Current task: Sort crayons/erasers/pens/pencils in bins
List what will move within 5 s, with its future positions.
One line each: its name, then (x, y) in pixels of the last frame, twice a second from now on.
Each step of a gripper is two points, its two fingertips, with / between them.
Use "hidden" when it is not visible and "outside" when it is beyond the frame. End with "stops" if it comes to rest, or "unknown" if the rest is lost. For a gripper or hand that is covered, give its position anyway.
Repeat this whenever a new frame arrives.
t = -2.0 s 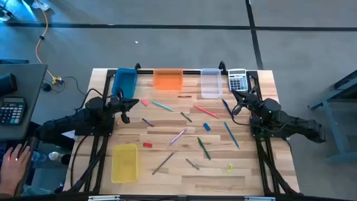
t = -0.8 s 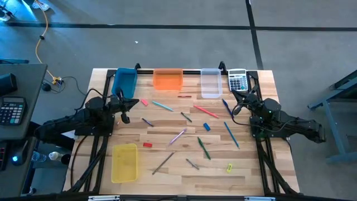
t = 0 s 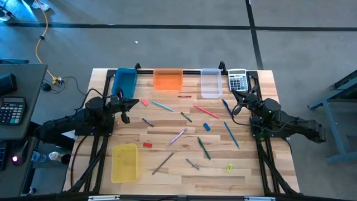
robot's left gripper: (139, 101)/(139, 101) (139, 100)/(139, 100) (139, 100)/(139, 100) (142, 100)/(142, 100) (144, 103)/(144, 103) (146, 104)/(146, 104) (150, 102)/(150, 102) (155, 105)/(155, 105) (157, 113)/(157, 113) (157, 118)/(157, 118) (155, 119)/(155, 119)

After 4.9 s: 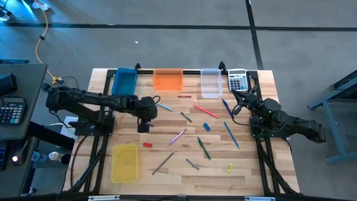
robot's left gripper: (154, 119)/(154, 119) (153, 123)/(153, 124) (152, 122)/(151, 125) (151, 124)/(150, 126) (152, 123)/(151, 125) (151, 124)/(151, 125) (153, 123)/(153, 124) (161, 125)/(160, 125) (171, 124)/(171, 124) (176, 92)/(176, 92) (177, 72)/(177, 73)

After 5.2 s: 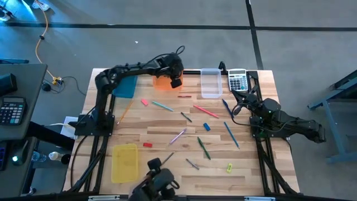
robot's left gripper: (177, 73)/(177, 73) (175, 77)/(175, 77) (174, 78)/(174, 79) (173, 72)/(174, 75) (181, 70)/(182, 71) (186, 77)/(186, 77) (190, 89)/(190, 89) (193, 94)/(193, 95) (194, 94)/(194, 94) (185, 95)/(185, 95) (177, 94)/(177, 94)

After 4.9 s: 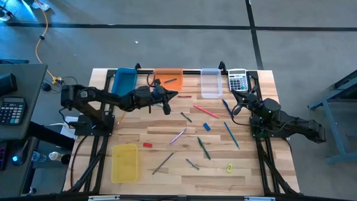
dark blue pen: (228, 108) (228, 108) (228, 108) (228, 108) (228, 108) (228, 108) (228, 108) (228, 108) (227, 108) (226, 109) (219, 97)
robot's left gripper: (178, 93)/(178, 93) (174, 92)/(174, 92) (174, 92)/(174, 92) (173, 88)/(173, 88) stops
robot's right gripper: (231, 90)/(231, 90) (231, 90)/(231, 90) (232, 91)/(232, 91) (226, 90)/(226, 90) (226, 96)/(226, 96) (227, 102)/(231, 101) (227, 105)/(232, 104) (225, 107)/(230, 106) (225, 110)/(229, 109) (226, 109)/(226, 109) (217, 100)/(217, 100)

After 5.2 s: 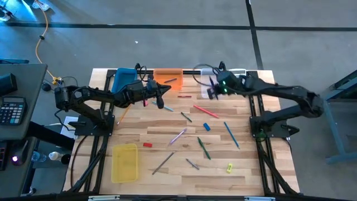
dark blue pen: (214, 89) (212, 79) (211, 84) stops
robot's left gripper: (171, 87)/(171, 87) (171, 87)/(171, 87) (171, 87)/(171, 87) (171, 87)/(171, 87) (171, 87)/(171, 87) (172, 89)/(172, 89) (172, 93)/(172, 93) (173, 102)/(173, 103) (173, 103)/(173, 103) (170, 96)/(170, 96) (157, 95)/(157, 95)
robot's right gripper: (212, 87)/(213, 87) (210, 79)/(211, 79) (210, 84)/(210, 84) (209, 83)/(212, 82) (208, 76)/(208, 75) (204, 81)/(204, 81) (206, 91)/(206, 91) (204, 96)/(204, 96) (204, 95)/(204, 95) (207, 88)/(207, 88) (204, 84)/(204, 84)

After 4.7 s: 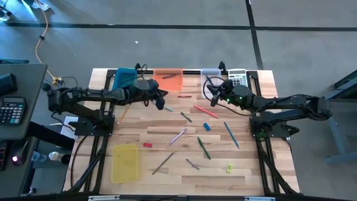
robot's left gripper: (168, 93)/(168, 93) (149, 99)/(149, 99) (143, 103)/(148, 102) (144, 104)/(149, 100) (143, 105)/(148, 102) (143, 106)/(145, 104) (145, 106)/(146, 105) (145, 103)/(145, 103) (143, 105)/(147, 104) stops
robot's right gripper: (206, 86)/(206, 86) (204, 81)/(204, 81) (204, 79)/(204, 79) (207, 74)/(207, 74) (209, 71)/(209, 71) (211, 69)/(211, 69) stops

